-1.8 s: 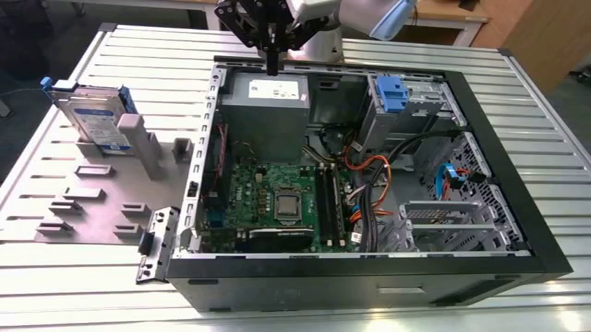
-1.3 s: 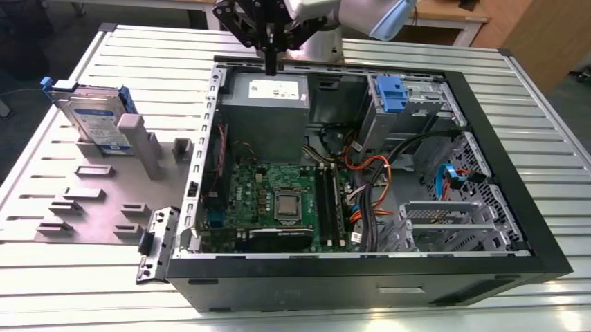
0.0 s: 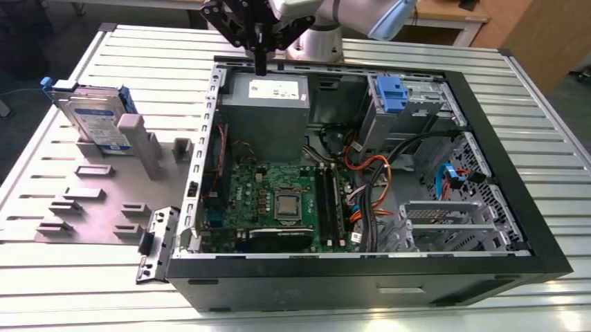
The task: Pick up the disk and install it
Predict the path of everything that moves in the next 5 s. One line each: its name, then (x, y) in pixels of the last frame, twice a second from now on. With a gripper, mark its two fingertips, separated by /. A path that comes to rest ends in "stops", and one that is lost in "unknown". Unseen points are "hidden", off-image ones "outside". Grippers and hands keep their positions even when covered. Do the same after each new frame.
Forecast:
gripper: (263, 76)/(263, 76) (258, 76)/(257, 76) (252, 76)/(251, 76) (245, 76)/(245, 76) (239, 76)/(239, 76) (232, 76)/(232, 76) (226, 76)/(225, 76) (219, 76)/(219, 76) (212, 76)/(212, 76) (207, 76)/(206, 76) (201, 77)/(200, 77)

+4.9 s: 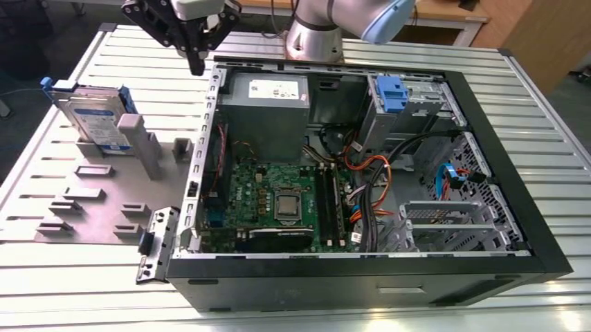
gripper: (202, 77)/(201, 77) (197, 77)/(196, 77) (192, 77)/(191, 77) (186, 77)/(186, 77) (182, 78)/(181, 78) (177, 78)/(177, 78) (175, 78)/(174, 78) (171, 79)/(170, 79) (166, 79)/(166, 79) (161, 80)/(160, 80) (155, 80)/(154, 80)

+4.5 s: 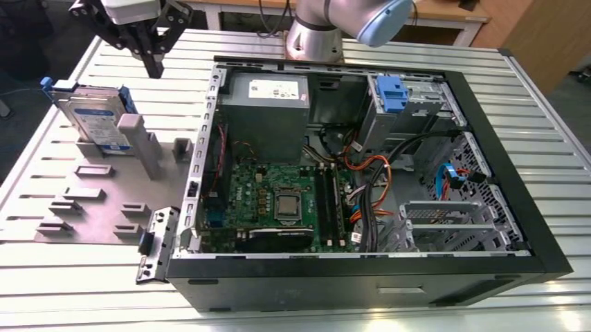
gripper: (161, 80)/(160, 80) (155, 80)/(154, 80) (149, 80)/(149, 80) (143, 81)/(143, 81) (137, 81)/(136, 81) (129, 81)/(129, 81) (119, 81)/(119, 81) (110, 81)/(109, 81) stops

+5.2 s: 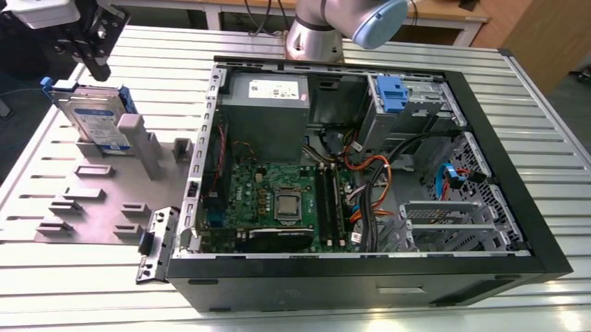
gripper: (108, 83)/(107, 83) (109, 87)/(109, 87) (109, 88)/(108, 88) (107, 87)/(106, 87) (103, 85)/(102, 85) (97, 84)/(97, 84) (91, 84)/(90, 84) (85, 85)/(84, 85) (79, 85)/(79, 85) stops

